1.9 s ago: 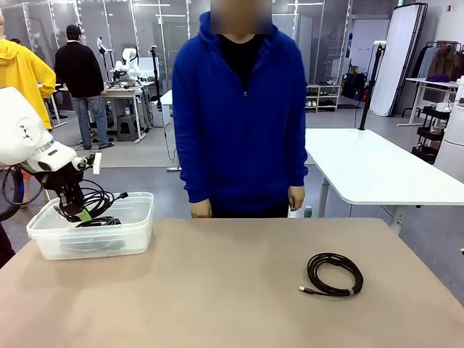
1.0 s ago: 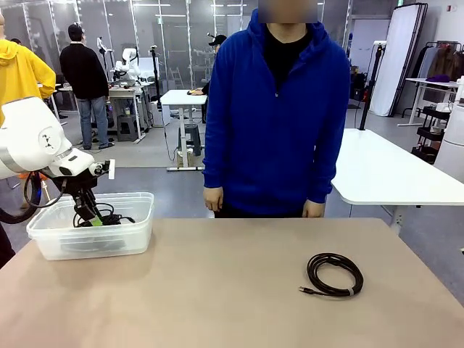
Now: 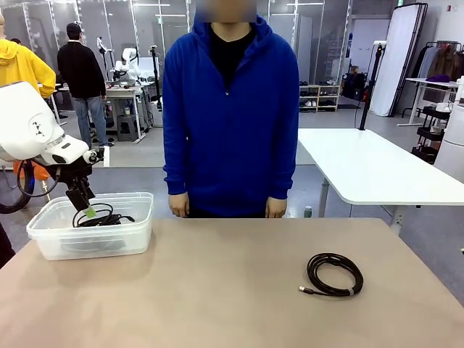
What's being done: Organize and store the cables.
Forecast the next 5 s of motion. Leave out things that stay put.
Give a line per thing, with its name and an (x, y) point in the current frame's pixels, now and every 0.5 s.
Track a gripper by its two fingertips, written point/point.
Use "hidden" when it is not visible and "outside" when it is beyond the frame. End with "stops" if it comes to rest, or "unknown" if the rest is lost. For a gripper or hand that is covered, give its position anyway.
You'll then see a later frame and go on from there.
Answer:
robot's left gripper: (91, 214)/(92, 197) (92, 216)/(92, 198) (92, 216)/(92, 198) (87, 200)/(87, 182) (55, 205)/(47, 188) (28, 214)/(20, 193) outside outside outside outside outside
robot's right gripper: (463, 255)/outside (463, 255)/outside (463, 255)/outside outside (428, 194)/(459, 231) (402, 189)/(434, 222) (368, 203)/(396, 232) (356, 223)/(377, 252) (348, 239)/(361, 268) stops

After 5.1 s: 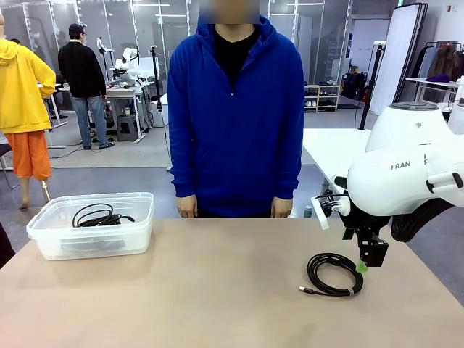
coiled black cable with grey tie: (334, 275) (334, 275) (334, 275) (334, 275) (334, 275) (334, 275) (336, 272) (338, 266) (334, 249) (313, 232) (260, 227)
robot's right gripper: (348, 240)/(360, 269) (341, 259)/(350, 289) (337, 272)/(344, 301) (342, 279)/(351, 308) (346, 281)/(357, 309) (348, 292)/(351, 300) (347, 289)/(350, 295) (348, 288)/(350, 292) (347, 263)/(349, 267) (326, 250)/(328, 254) (259, 241)/(259, 245)

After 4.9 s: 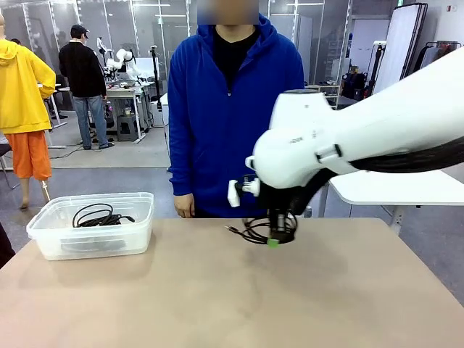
coiled black cable with grey tie: (268, 225) (231, 234) (224, 248) (220, 261) stops
robot's left gripper: outside outside outside outside outside outside (53, 215)/(63, 182) (110, 238)/(125, 204) (147, 266)/(161, 234) (148, 269)/(161, 236) (150, 278)/(163, 245)
robot's right gripper: (271, 241)/(271, 245) (232, 252)/(231, 256) (222, 273)/(221, 277) (221, 265)/(217, 284) (221, 258)/(216, 279) (242, 237)/(235, 263) (320, 222)/(314, 247) (412, 212)/(419, 241) outside outside outside

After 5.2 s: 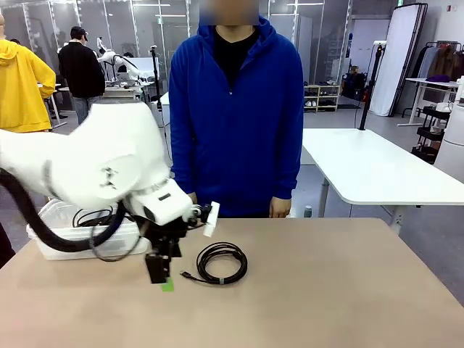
coiled black cable with grey tie: (220, 263) (220, 263) (220, 263) (220, 263) (220, 263) (220, 263) (219, 267) (218, 266) (220, 231) (212, 214) (204, 197)
robot's left gripper: (168, 286)/(178, 255) (208, 292)/(210, 263) (217, 288)/(216, 260) (222, 297)/(221, 271) (224, 297)/(223, 272) (222, 287)/(222, 280) (222, 287)/(221, 282) (222, 286)/(222, 282) (221, 251)/(222, 248) (223, 251)/(224, 247) (220, 243)/(221, 239)

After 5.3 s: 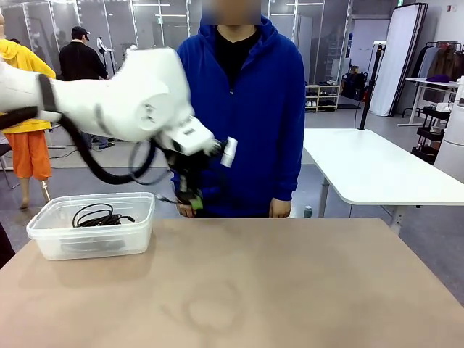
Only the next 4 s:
coiled black cable with grey tie: (199, 186) (137, 182) (88, 182) (94, 198) (99, 213) stops
robot's left gripper: (199, 206)/(200, 203) (118, 191)/(119, 187) (78, 202)/(80, 198) (84, 214)/(86, 211) (95, 230)/(96, 227) (88, 231)/(97, 216) (89, 222)/(97, 206) (85, 213)/(93, 197) (86, 213)/(94, 197)

